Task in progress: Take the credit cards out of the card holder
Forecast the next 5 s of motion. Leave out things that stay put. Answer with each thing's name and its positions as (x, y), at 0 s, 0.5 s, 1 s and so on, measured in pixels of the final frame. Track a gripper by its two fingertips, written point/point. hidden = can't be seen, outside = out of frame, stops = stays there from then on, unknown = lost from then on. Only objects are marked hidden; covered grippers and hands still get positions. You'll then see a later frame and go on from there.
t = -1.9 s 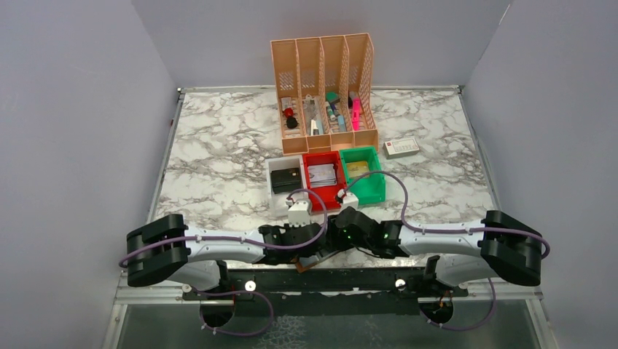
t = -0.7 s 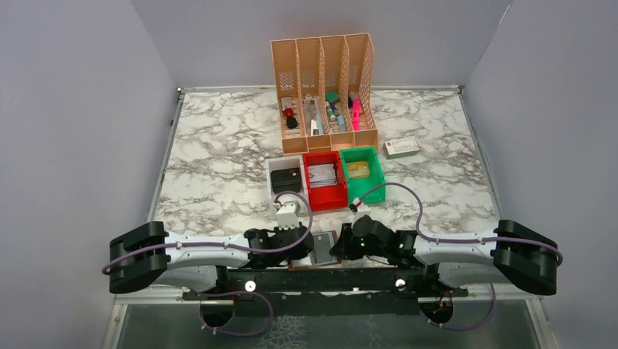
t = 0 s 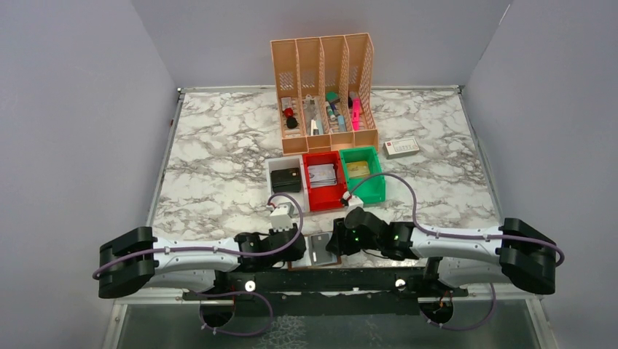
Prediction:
black credit card: (323, 249) (323, 249) (323, 249) (323, 249) (319, 249) (316, 250) (314, 250) stops
robot's right gripper: (327, 247)/(334, 245) (329, 249)/(333, 248) (329, 248)/(335, 246) (327, 251)/(332, 249) (326, 250)/(328, 249) (323, 250)/(325, 249) (323, 250)/(325, 249) (324, 251)/(325, 250) (327, 250)/(327, 250) (334, 249)/(334, 249) (317, 250)/(321, 248)

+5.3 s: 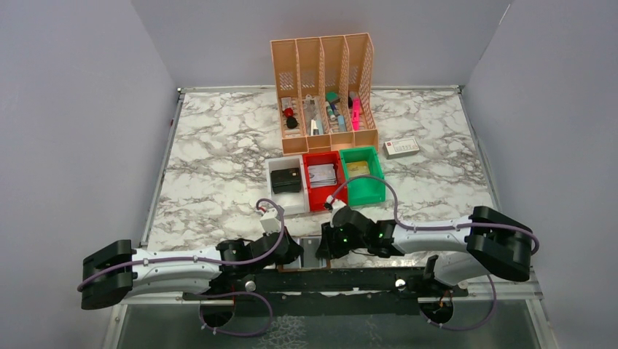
black credit card: (310, 252) (307, 250) (304, 249) (302, 248) (298, 249) (296, 251) (296, 251) (296, 251) (296, 250) (294, 249) (291, 224)
robot's left gripper: (303, 249)/(303, 249) (300, 249)/(300, 249) (297, 248)/(297, 248) (294, 246)/(294, 246) (291, 248)/(291, 248) (292, 249)/(292, 249) (289, 248)/(299, 247) (290, 251)/(301, 248) (296, 250)/(301, 248) (296, 248)/(296, 248) (294, 228)/(294, 228)
robot's right gripper: (316, 254)/(320, 252) (317, 251)/(317, 251) (316, 244)/(316, 244) (319, 239)/(319, 239) (326, 240)/(326, 240) (316, 248)/(317, 247) (308, 251)/(312, 248) (307, 249)/(311, 248) (306, 249)/(310, 248) (306, 248)/(310, 247) (319, 243)/(325, 242)

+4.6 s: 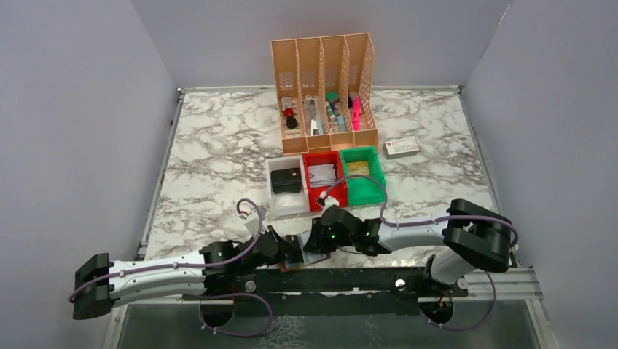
brown card holder: (303, 250) (316, 247) stops
black credit card: (294, 249) (291, 218) (292, 207) (293, 195) (294, 190) (294, 191) (295, 191) (297, 182) (291, 174) (285, 180) hidden
robot's left gripper: (294, 248)/(294, 248) (294, 217)/(294, 217) (282, 193)/(282, 193) (294, 191)/(294, 191) (293, 184)/(293, 184) (293, 186)/(293, 186) (288, 189)/(294, 187) (241, 175)/(266, 167) (212, 190)/(240, 179) (206, 189)/(235, 177) (196, 188)/(225, 174)
robot's right gripper: (307, 247)/(310, 247) (316, 238)/(330, 234) (309, 191)/(326, 189) (296, 185)/(305, 184) (295, 189)/(299, 189) (297, 188)/(298, 188) (300, 188)/(300, 188) (306, 180)/(306, 180) (290, 173)/(290, 173) (292, 170)/(292, 170) (287, 174)/(288, 173)

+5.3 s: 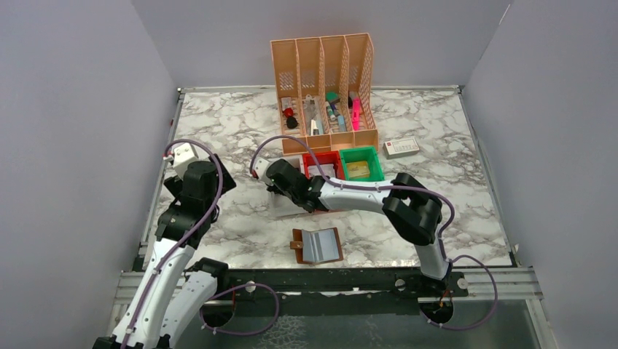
robot's left gripper: (196, 188)/(223, 174) (197, 189)/(225, 175) (239, 189)/(264, 183) (278, 228)/(300, 227) (286, 233)/(299, 232) (292, 237)/(296, 237) stops
robot's right gripper: (285, 180)/(287, 177) (290, 184)/(294, 179) (324, 229)/(333, 226) (326, 238)/(335, 237) (324, 242)/(331, 241) (324, 242)/(331, 241) (322, 243)/(329, 242) (316, 239)/(322, 238) (320, 243)/(328, 242) stops

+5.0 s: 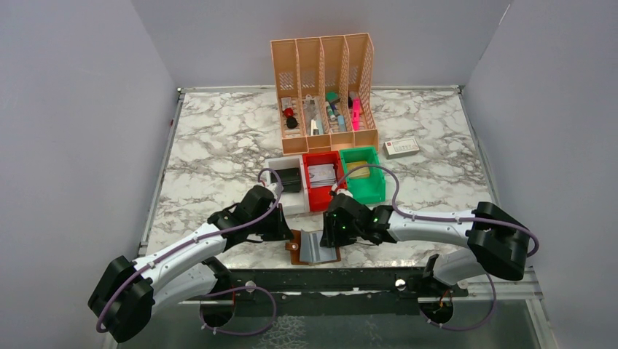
robot's right gripper: (321, 244)/(330, 242) (321, 244)/(330, 243) (317, 245)/(325, 243) (311, 243)/(318, 241) (302, 243)/(308, 241) (317, 239)/(326, 237) (320, 242)/(329, 240) (319, 242)/(328, 241) (317, 242)/(326, 239) (313, 244)/(323, 241) (305, 243)/(316, 239)

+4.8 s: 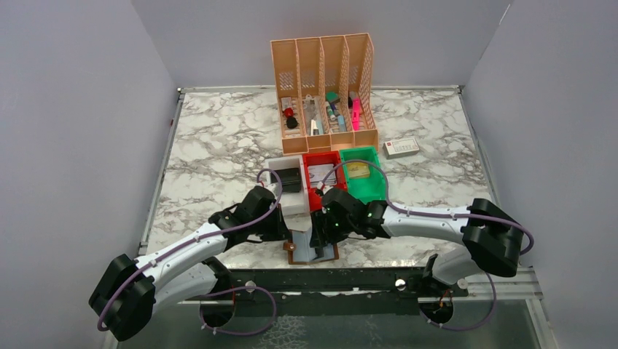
robot's left gripper: (292, 237)/(292, 237) (292, 237)/(292, 237) (284, 232)/(292, 232) (277, 228)/(293, 226) (282, 234)/(298, 233) (287, 244)/(291, 243) (287, 244)/(292, 243) (285, 239)/(299, 238) (289, 242)/(294, 242) stops
robot's right gripper: (310, 245)/(321, 241) (306, 243)/(316, 239) (313, 230)/(324, 227) (303, 242)/(310, 239) (300, 252)/(306, 250) (300, 248)/(307, 246) (303, 245)/(312, 243) (302, 246)/(310, 244) (303, 241)/(312, 238) (304, 241)/(312, 240) (309, 243)/(310, 243)

